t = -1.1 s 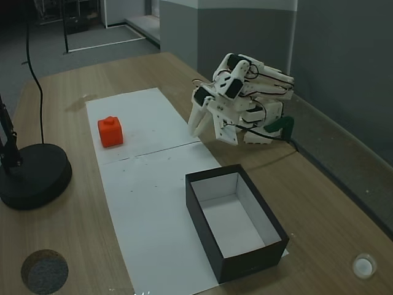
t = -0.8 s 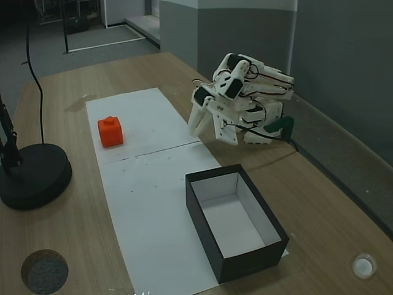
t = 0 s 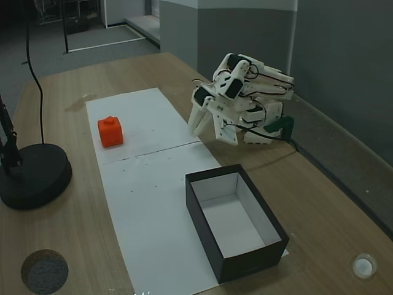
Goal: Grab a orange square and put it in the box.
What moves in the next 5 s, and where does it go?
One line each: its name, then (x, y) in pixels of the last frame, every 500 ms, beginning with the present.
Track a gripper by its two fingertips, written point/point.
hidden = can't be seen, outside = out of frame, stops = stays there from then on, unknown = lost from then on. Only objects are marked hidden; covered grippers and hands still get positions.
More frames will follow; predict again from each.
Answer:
orange cube: (111, 132) (111, 132) (111, 132) (111, 132) (111, 132) (111, 132) (111, 132) (113, 131) (148, 123) (225, 105) (273, 124)
white robot gripper: (191, 135)/(195, 136) (191, 135)/(195, 136) (189, 133)/(193, 135) (164, 112)/(171, 119) (154, 56)/(166, 84) (111, 98)/(146, 102) (96, 121)/(130, 121) (98, 129)/(126, 127) (141, 123)/(157, 119) (226, 103)/(231, 98) (280, 125)/(276, 116)

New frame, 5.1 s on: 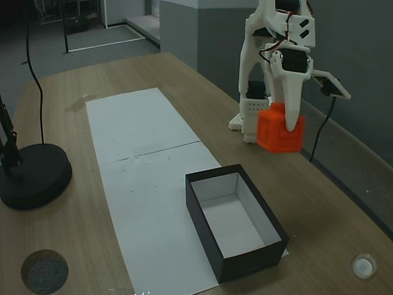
orange cube: (281, 130) (236, 176) (241, 177) (247, 178) (249, 191) (249, 238) stops
white robot gripper: (290, 131)/(283, 121) (241, 182)/(241, 166) (246, 185)/(245, 168) (252, 186)/(251, 169) (253, 186)/(252, 169) (246, 172)/(246, 155) (231, 96)/(230, 89) (215, 20)/(214, 23) (196, 41)/(196, 45) (175, 86)/(177, 90) (163, 113)/(166, 117)

